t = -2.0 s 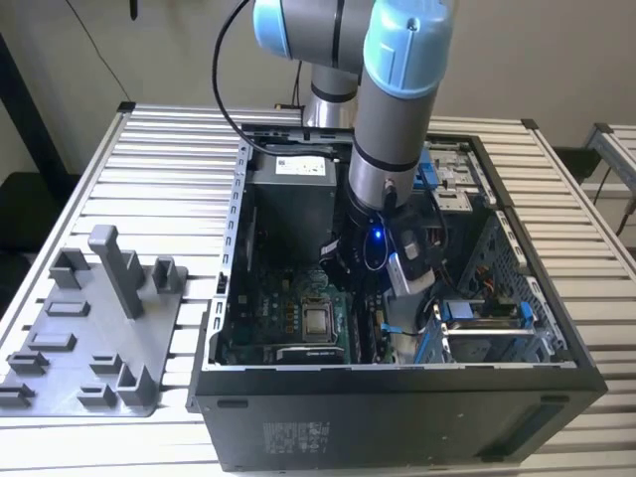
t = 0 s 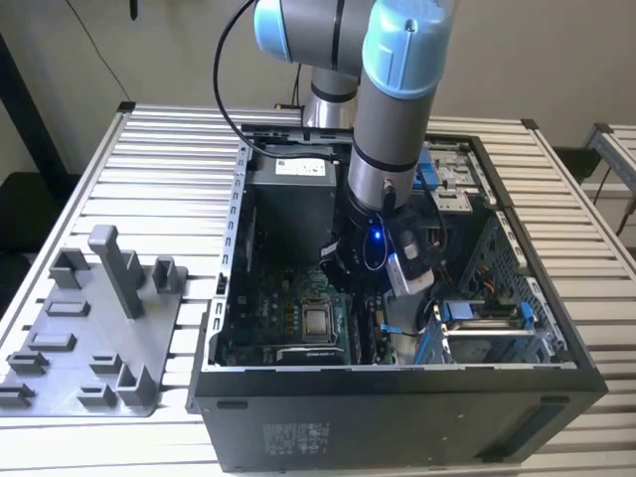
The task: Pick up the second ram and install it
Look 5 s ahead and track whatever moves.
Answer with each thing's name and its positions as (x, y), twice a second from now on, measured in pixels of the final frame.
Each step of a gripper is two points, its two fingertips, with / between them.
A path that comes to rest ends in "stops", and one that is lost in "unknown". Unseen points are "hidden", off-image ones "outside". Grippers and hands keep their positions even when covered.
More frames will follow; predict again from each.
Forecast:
black robot gripper: (354, 301)/(360, 301) (355, 296)/(361, 296) (356, 292)/(362, 292) (356, 287)/(362, 287) (357, 282)/(363, 282) stops

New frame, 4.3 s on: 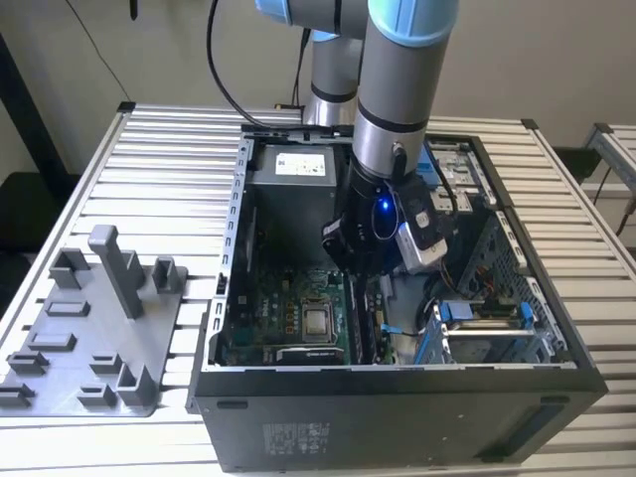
black robot gripper: (358, 280)/(364, 280) (358, 281)/(363, 280) (357, 281)/(363, 280) (357, 282)/(363, 280) (357, 282)/(363, 279) (357, 284)/(362, 281) (357, 285)/(362, 282) (356, 288)/(361, 284) (356, 290)/(361, 286) stops

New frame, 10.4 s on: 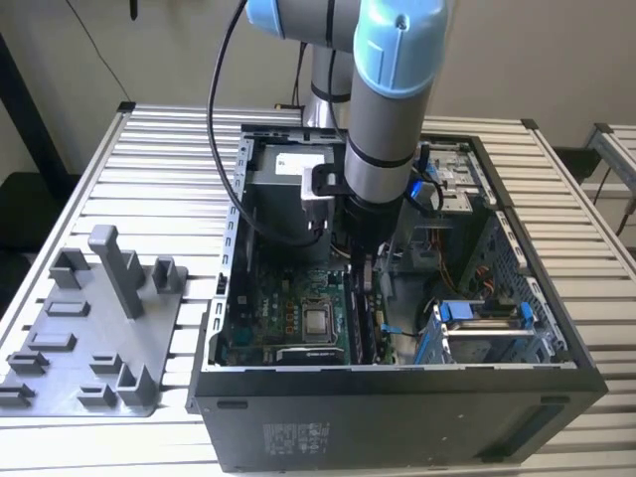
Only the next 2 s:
black robot gripper: (359, 302)/(359, 297) (358, 305)/(358, 300) (358, 307)/(358, 302) (360, 294)/(360, 289) (363, 281)/(363, 276)

